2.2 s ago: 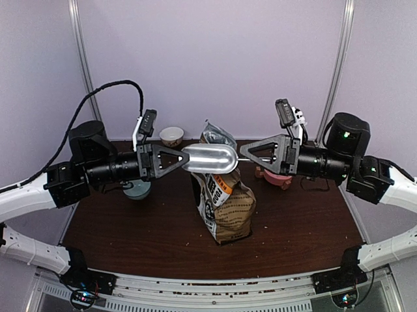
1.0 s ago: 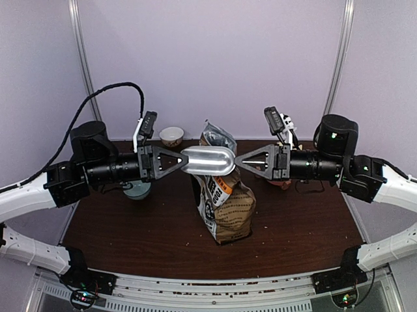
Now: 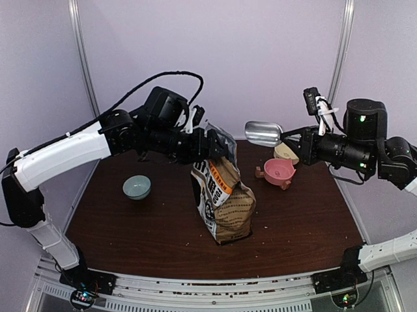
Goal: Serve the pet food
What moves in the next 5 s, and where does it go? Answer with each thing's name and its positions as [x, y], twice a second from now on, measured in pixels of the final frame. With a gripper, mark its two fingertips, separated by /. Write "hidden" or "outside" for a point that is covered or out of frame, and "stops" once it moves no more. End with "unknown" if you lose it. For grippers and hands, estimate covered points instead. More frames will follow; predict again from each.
metal scoop: [268, 135] [273, 151] [273, 155] [265, 160] [250, 170] [236, 179] hidden hidden hidden hidden hidden
brown pet food bag: [222, 192] [221, 191] [208, 188] [175, 190] [191, 199] [205, 207] [209, 210] [207, 213] [203, 215] stops
robot's left gripper: [205, 157]/[226, 151] [207, 156]/[220, 151] [179, 152]/[179, 152] [171, 151]/[172, 151] [202, 163]/[202, 163] [226, 172]/[230, 174] [166, 187]/[184, 187] [166, 223]/[172, 222] [172, 225]/[176, 225] [163, 219]/[177, 218] [171, 161]/[190, 161]
robot's right gripper: [283, 135]/[284, 135] [286, 152]/[287, 151] [284, 156]/[285, 155] [277, 157]/[279, 157] [259, 148]/[260, 148] [245, 177]/[247, 177] [252, 199]/[253, 199] [240, 210]/[241, 209] [224, 217]/[226, 216] [217, 210]/[218, 210] [224, 194]/[225, 195]

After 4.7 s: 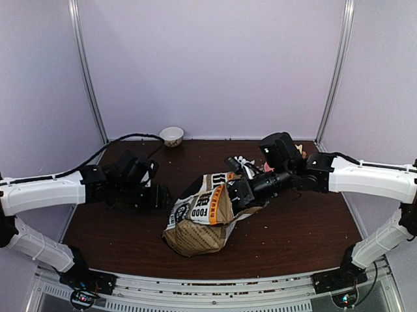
metal scoop: hidden hidden [222, 195] [228, 184] [232, 172] [235, 162] [241, 149] [271, 133] [291, 151] [296, 161] [298, 163]
brown pet food bag: [205, 213] [203, 212] [202, 209] [201, 204] [199, 201] [197, 199] stops
robot's left gripper: [156, 201]/[174, 200] [194, 157]/[213, 158] [211, 179]/[214, 180] [202, 171]/[203, 171] [200, 166]/[201, 166] [192, 160]/[192, 160] stops
robot's right gripper: [219, 206]/[220, 206] [225, 193]/[226, 193] [230, 191]/[231, 192] [248, 178]/[249, 179] [254, 171]/[254, 172] [259, 165]/[258, 167] [263, 152]/[262, 154] [288, 134]/[288, 136] [303, 155]/[303, 157] [306, 166]/[306, 167] [308, 164]/[309, 165]

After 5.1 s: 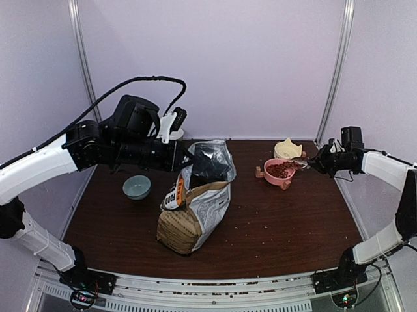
metal scoop: [298, 164] [303, 159] [304, 151] [256, 153] hidden hidden hidden [212, 190] [222, 181] [230, 171] [246, 159]
brown pet food bag: [196, 198] [196, 198] [197, 198] [198, 200] [201, 209] [198, 213] [196, 214] [195, 211] [194, 207] [192, 205] [191, 203]
robot's left gripper: [193, 159]/[193, 159] [194, 161]/[194, 161] [196, 161]/[196, 161] [201, 163]/[201, 163] [216, 167]/[217, 167] [222, 175]/[223, 175] [225, 178]/[225, 178] [215, 171]/[215, 171] [205, 167]/[205, 168] [199, 166]/[199, 166] [191, 163]/[191, 163]
robot's right gripper: [309, 162]/[310, 163] [311, 157]/[312, 158] [310, 148]/[311, 149] [277, 136]/[278, 137] [232, 178]/[233, 177] [212, 200]/[214, 200] [207, 205]/[209, 206] [217, 191]/[217, 192] [238, 179]/[238, 180] [250, 171]/[250, 173] [262, 165]/[262, 167]

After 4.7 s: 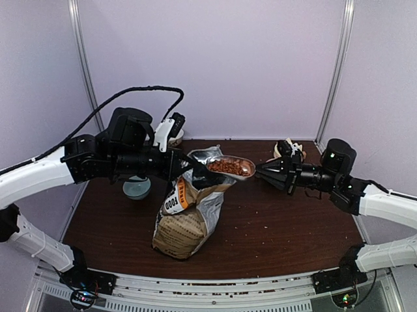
metal scoop: [234, 167] [257, 152] [280, 137] [293, 153] [297, 158] [302, 158] [300, 150] [290, 140] [259, 171] [251, 190] hidden
brown pet food bag: [191, 203] [191, 203] [191, 202] [191, 202] [191, 202] [191, 202] [191, 202] [193, 203] [201, 208] [202, 213] [199, 219]
robot's left gripper: [193, 164]/[193, 164] [191, 163]/[191, 163] [189, 162]/[189, 162] [188, 162]/[188, 163] [188, 163]/[188, 163] [188, 162]/[188, 162] [189, 163]/[189, 163] [194, 166]/[194, 166] [217, 172]/[217, 172] [228, 176]/[229, 176] [234, 187]/[234, 187]
robot's right gripper: [256, 168]/[256, 170] [264, 157]/[263, 159] [296, 141]/[296, 142] [306, 155]/[306, 157] [307, 156]/[308, 157] [310, 157]/[310, 158] [314, 156]/[315, 156] [301, 135]/[302, 136] [281, 168]/[282, 168] [255, 192]/[257, 192] [225, 212]/[227, 212]

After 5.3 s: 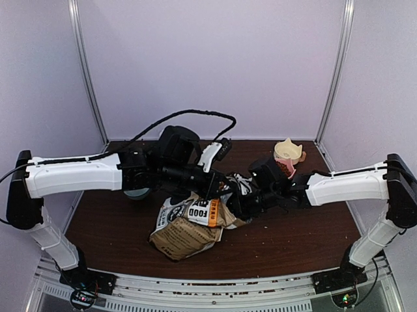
metal scoop: hidden [229, 188] [238, 180] [247, 170] [265, 148] [299, 126] [305, 133] [305, 138] stops
brown pet food bag: [195, 222] [197, 216] [196, 210] [195, 207] [194, 206] [193, 205] stops
robot's left gripper: [234, 190]/[234, 190] [225, 179]/[226, 179] [209, 174]/[210, 174] [201, 167]/[201, 167] [198, 164]/[199, 164] [195, 163]/[195, 163] [191, 162]/[191, 162] [189, 161]/[189, 161] [191, 163]/[191, 163] stops
robot's right gripper: [219, 215]/[220, 215] [231, 194]/[231, 195] [259, 181]/[259, 182] [264, 177]/[264, 179] [285, 148]/[285, 150] [312, 128]/[311, 130] [315, 135]/[316, 136] [314, 137]/[314, 139] [315, 138]/[315, 140] [315, 138]/[316, 139] [313, 135]/[314, 136]

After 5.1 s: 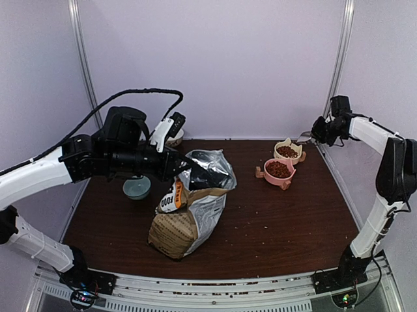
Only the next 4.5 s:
metal scoop: [308, 136] [305, 133] [273, 147] hidden hidden hidden [222, 196] [230, 189] [240, 180] [254, 157]
brown pet food bag: [192, 203] [192, 203] [194, 206] [195, 213] [193, 223] [192, 224] [194, 219] [194, 214] [192, 212] [191, 210]
robot's left gripper: [192, 163]/[192, 163] [192, 164]/[192, 164] [202, 168]/[202, 168] [220, 178]/[220, 178] [237, 197]/[237, 198] [238, 200]/[238, 200] [222, 186]/[222, 186] [203, 176]/[203, 176] [199, 172]/[199, 172] [195, 170]/[196, 170]
robot's right gripper: [312, 135]/[313, 136] [307, 133]/[308, 133] [285, 123]/[286, 123] [258, 191]/[259, 191] [219, 218]/[220, 218] [210, 220]/[211, 220] [228, 197]/[228, 198] [253, 189]/[253, 190] [263, 183]/[263, 185] [277, 158]/[277, 160]

